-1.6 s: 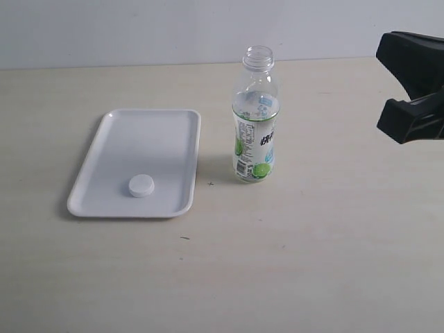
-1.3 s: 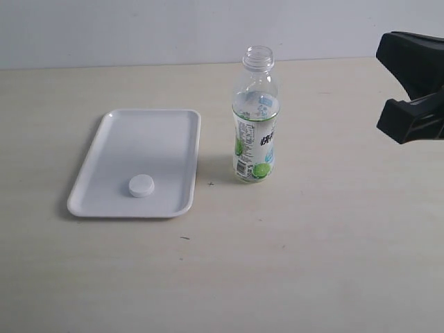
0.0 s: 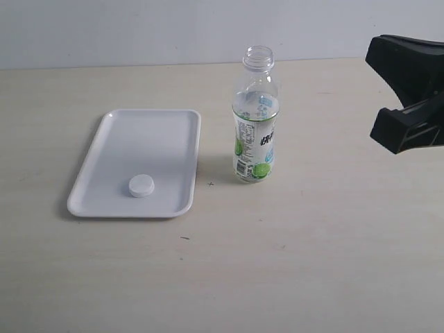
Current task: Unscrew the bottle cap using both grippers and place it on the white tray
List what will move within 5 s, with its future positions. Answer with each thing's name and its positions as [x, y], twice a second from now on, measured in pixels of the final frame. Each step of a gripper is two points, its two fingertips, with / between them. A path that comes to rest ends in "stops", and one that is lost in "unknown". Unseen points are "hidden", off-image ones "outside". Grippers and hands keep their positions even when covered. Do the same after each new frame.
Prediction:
robot's right gripper: [368, 50]/[368, 50] outside outside outside outside outside outside outside outside stops

